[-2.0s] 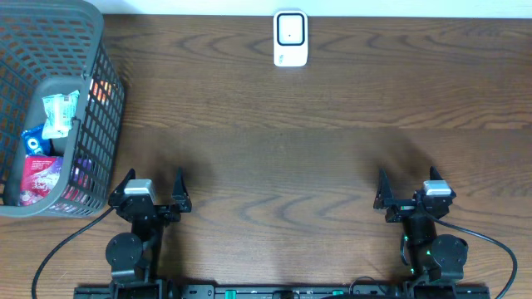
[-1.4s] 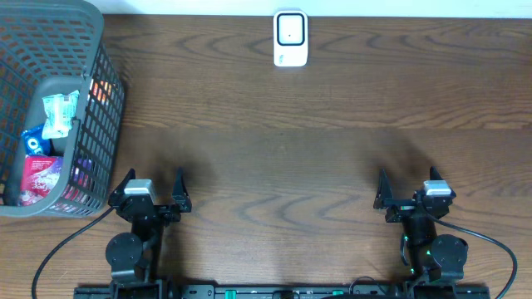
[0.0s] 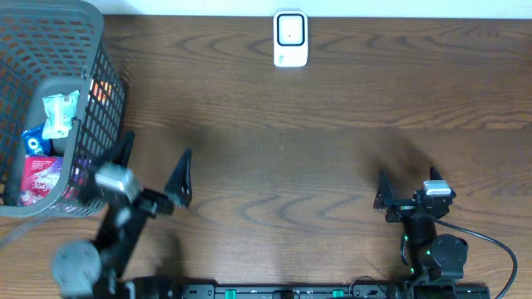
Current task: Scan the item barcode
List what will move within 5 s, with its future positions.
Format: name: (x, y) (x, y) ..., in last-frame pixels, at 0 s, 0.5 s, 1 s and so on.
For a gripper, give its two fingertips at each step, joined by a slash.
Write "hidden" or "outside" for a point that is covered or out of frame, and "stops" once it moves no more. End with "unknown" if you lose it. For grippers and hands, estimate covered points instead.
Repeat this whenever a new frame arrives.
red and purple packet: (52, 180) (52, 180) (52, 180) (52, 180) (54, 180) (57, 178) (108, 135) (170, 82) (254, 88) (294, 130) (295, 146)
robot's left gripper: (136, 130)/(188, 148) (115, 49)/(161, 47) outside/(25, 52) (21, 162)/(45, 124) (52, 177)/(65, 157) (61, 172)/(62, 171) (9, 117)/(9, 115) (110, 56)/(112, 55) (278, 86)/(280, 86) (307, 125)/(309, 126) (294, 129)/(323, 134)

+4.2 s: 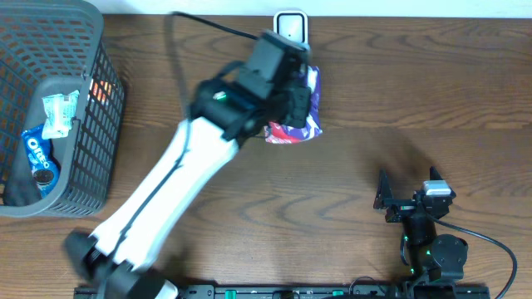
red and purple packet: (293, 105) (294, 146) (296, 146) (298, 146) (298, 147) (311, 120) (313, 112) (314, 114) stops
robot's left gripper: (301, 102)/(302, 103) (305, 134)/(306, 134) (290, 126)/(319, 130) (261, 151)/(288, 153) (274, 172)/(295, 174) (282, 145)/(299, 144) (290, 139)/(303, 138) (266, 102)/(285, 101) (293, 128)/(300, 128) (288, 118)/(311, 117) (142, 51)/(171, 41)

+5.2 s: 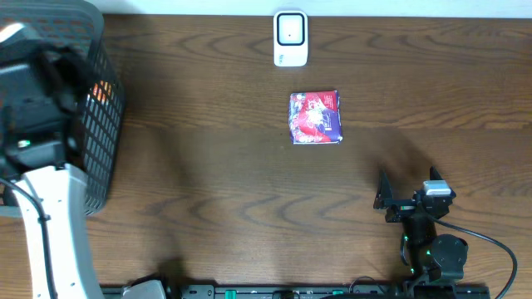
mint green wipes packet: hidden (60, 115) (61, 114) hidden (7, 40) (243, 132) (251, 136) (258, 136) (271, 124) stops
robot's left gripper: (47, 76)/(76, 54) (31, 127)/(48, 102) (45, 122)/(66, 105) (61, 112)/(62, 111) outside (214, 55)/(216, 54) (231, 120)/(247, 117) (234, 154)/(256, 152) (260, 145)/(279, 137) (256, 119)/(268, 116) (252, 118)/(263, 116)

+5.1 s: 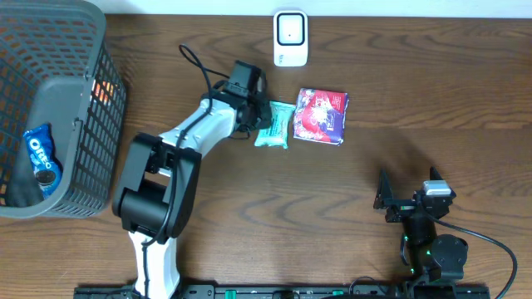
mint green wipes packet: (275, 125) (280, 127) (285, 130) (289, 132) stops
blue Oreo packet: (42, 160) hidden hidden hidden hidden hidden (34, 151) (7, 86) (147, 54) (236, 96) (256, 110)
robot's left gripper: (258, 120)/(268, 119) (272, 128)/(283, 127) (175, 45)/(196, 39) outside/(12, 70) (20, 150)/(42, 134) (36, 164)/(58, 153) (45, 167)/(46, 166) outside (150, 42)/(151, 42) (246, 94)/(247, 94) (244, 113)/(261, 107)

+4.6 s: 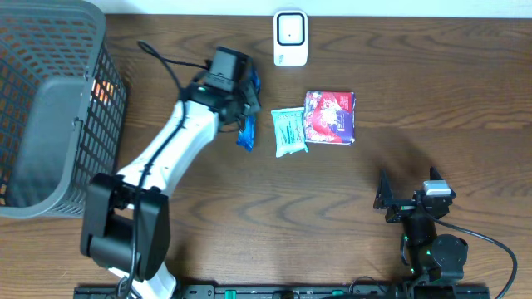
blue Oreo packet: (249, 108) (257, 111) (263, 113) stops
small orange packet: (103, 91) (103, 91) (103, 91) (103, 91) (103, 91) hidden hidden (8, 38) (143, 34) (237, 88) (231, 114)
robot's left gripper: (247, 103)/(248, 103) (238, 115)/(266, 106) (106, 19)/(142, 1) (7, 92)/(29, 64) (72, 102)/(89, 80) (85, 108)/(100, 87) (99, 96)/(100, 94) (6, 48)/(8, 46) (173, 33)/(176, 33) (234, 92)/(236, 93) (227, 109)/(230, 110)

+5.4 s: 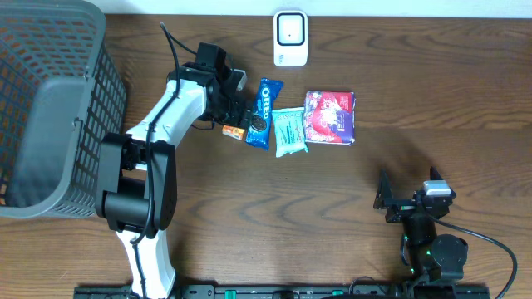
red and purple packet: (329, 118) (329, 118) (329, 118) (329, 118) (329, 118) (329, 118) (346, 114) (367, 109) (387, 104) (369, 116) (365, 119)
robot's left gripper: (222, 116)/(254, 122) (186, 67)/(228, 67) (179, 106)/(222, 103) stops
robot's right gripper: (383, 170)/(428, 168) (383, 170)/(428, 168) (383, 169)/(429, 167) (377, 167)/(414, 156) (357, 107)/(392, 104) (344, 97)/(369, 107) (343, 117)/(344, 117) (403, 100)/(403, 100) (388, 109)/(391, 108) (333, 85)/(370, 83) (371, 113)/(384, 115)

